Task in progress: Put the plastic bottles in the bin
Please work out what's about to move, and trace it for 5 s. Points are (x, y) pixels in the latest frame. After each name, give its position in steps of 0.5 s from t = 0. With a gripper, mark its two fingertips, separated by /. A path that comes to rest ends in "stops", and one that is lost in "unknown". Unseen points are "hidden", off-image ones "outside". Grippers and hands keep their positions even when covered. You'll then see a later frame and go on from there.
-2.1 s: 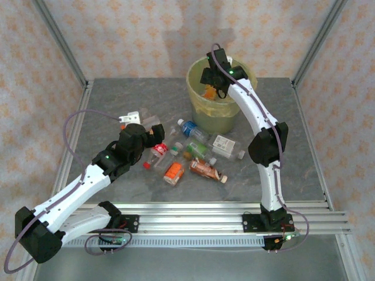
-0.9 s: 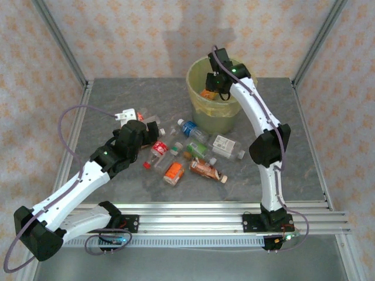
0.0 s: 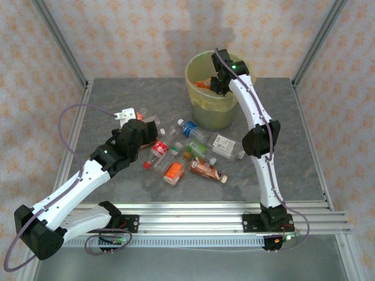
bottle with yellow and red label: (206, 85) (197, 87) (205, 86) (209, 85) (210, 85) hidden (210, 84) stops
orange-capped soda bottle: (136, 118) (136, 118) hidden hidden hidden hidden (135, 120) (135, 120) (132, 121) (129, 123) (131, 107)
left gripper: (116, 131)/(151, 123) (116, 129)/(151, 121) (116, 126)/(152, 118) (116, 124)/(151, 115) (115, 121)/(148, 113) (114, 116)/(144, 110) (115, 111)/(141, 108) (122, 108)/(147, 110) (121, 111)/(143, 112) (116, 115)/(137, 115) (120, 101)/(139, 100)
right gripper: (213, 87)/(226, 88) (203, 88)/(217, 88) (208, 78)/(227, 79) (208, 74)/(230, 76) (201, 80)/(223, 82) (200, 87)/(220, 88) (203, 88)/(222, 90) (202, 72)/(226, 73) (208, 70)/(234, 72) (216, 73)/(243, 76) (229, 91)/(256, 95)

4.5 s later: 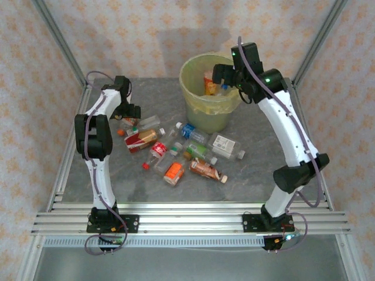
orange-capped soda bottle: (129, 123) (131, 107) (132, 91) (163, 65) (194, 57) (201, 73) (200, 85) stops
left gripper: (116, 115)/(137, 115) (120, 101)/(139, 100) (123, 87)/(141, 85) (154, 66)/(171, 64) (185, 60)/(202, 58) (188, 64)/(209, 63) (182, 66)/(208, 66) (146, 80)/(179, 75) (117, 97)/(153, 88) (99, 122)/(134, 107) (92, 130)/(127, 112)
right gripper: (216, 73)/(243, 76) (229, 91)/(256, 95) (242, 109)/(269, 113) (246, 121)/(273, 127) (247, 126)/(273, 133) (248, 129)/(274, 135) (248, 129)/(274, 136) (241, 135)/(266, 140) (229, 144)/(249, 142) (209, 159)/(220, 143) (199, 169)/(208, 150)

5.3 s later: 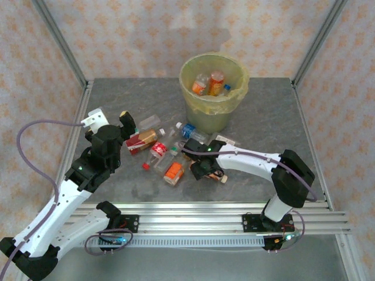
brown coffee bottle: (207, 170) (205, 172) (202, 173) (201, 173) (201, 173) (204, 168) (202, 129) hidden hidden hidden hidden
left gripper: (89, 132)/(124, 113) (89, 132)/(124, 113) (89, 132)/(124, 113) (88, 132)/(123, 112) (88, 132)/(123, 112) (89, 132)/(124, 112) (91, 131)/(126, 113) (93, 130)/(128, 113) (96, 129)/(131, 113) (98, 128)/(133, 113) (100, 124)/(136, 110)
right gripper: (195, 173)/(204, 156) (193, 174)/(203, 161) (192, 174)/(203, 163) (191, 175)/(203, 165) (191, 175)/(203, 165) (195, 169)/(206, 160) (193, 129)/(207, 122) (199, 111)/(214, 105) (205, 92)/(221, 88) (210, 75)/(230, 73) (213, 67)/(244, 66)

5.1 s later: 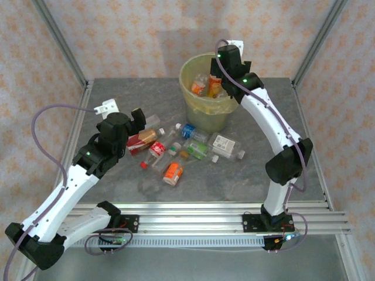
clear bottle with green and white neck label: (145, 125) (145, 125) (145, 125) (145, 125) (145, 125) (144, 124) (140, 123) (139, 122) (135, 108) (154, 81) (186, 60)
left gripper: (101, 124)/(137, 110) (114, 118)/(147, 113) (125, 113)/(154, 115) (133, 112)/(156, 118) (139, 115)/(161, 121) (138, 117)/(160, 124) (133, 118)/(154, 123) (132, 118)/(149, 122) (130, 101)/(145, 103) (147, 75)/(162, 75) (178, 57)/(193, 56)
right gripper: (214, 66)/(247, 65) (227, 78)/(259, 80) (237, 94)/(267, 97) (241, 107)/(269, 111) (241, 109)/(268, 114) (241, 109)/(268, 114) (240, 110)/(268, 115) (240, 112)/(267, 116) (240, 115)/(267, 119) (242, 120)/(268, 126) (243, 125)/(269, 130)

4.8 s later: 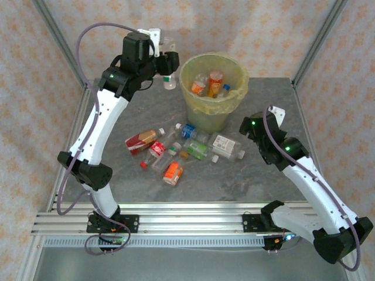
clear bottle with green and white neck label: (168, 63) (213, 56) (230, 66) hidden hidden hidden hidden hidden hidden hidden hidden
left gripper: (160, 59)/(175, 57) (206, 54)/(220, 53) (223, 63)/(236, 64) (218, 64)/(236, 65) (214, 65)/(236, 66) (207, 61)/(234, 62) (166, 65)/(201, 58) (119, 98)/(156, 85) (97, 119)/(133, 102) (89, 127)/(122, 106) (80, 135)/(111, 109)
right gripper: (243, 124)/(269, 130) (243, 125)/(270, 131) (242, 127)/(268, 132) (241, 127)/(267, 132) (240, 127)/(266, 132) (238, 128)/(264, 132) (227, 136)/(251, 139) (202, 151)/(221, 148) (186, 160)/(203, 155) (179, 162)/(197, 160) (172, 165)/(190, 165)

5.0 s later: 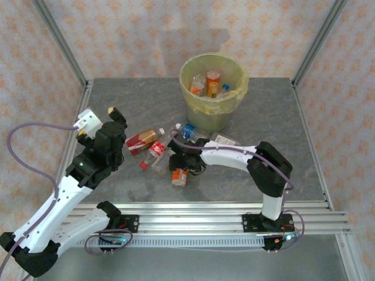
orange-label bottle with gold cap: (180, 169) (187, 170) (192, 165) (194, 127) (195, 103) (196, 93) (198, 83) (198, 80) (197, 83) (197, 86) (196, 87)
left gripper: (80, 135)/(111, 109) (84, 133)/(114, 109) (86, 132)/(116, 109) (90, 132)/(120, 109) (93, 130)/(124, 109) (95, 129)/(126, 109) (97, 127)/(129, 109) (99, 125)/(132, 110) (102, 124)/(137, 111) (105, 122)/(141, 112) (120, 115)/(155, 117)
right gripper: (172, 165)/(190, 165) (179, 170)/(195, 167) (184, 167)/(199, 163) (186, 134)/(202, 130) (188, 109)/(204, 107) (189, 94)/(205, 94) (190, 79)/(206, 81) (195, 75)/(213, 79) (203, 81)/(224, 84) (210, 86)/(236, 89) (226, 104)/(252, 108)

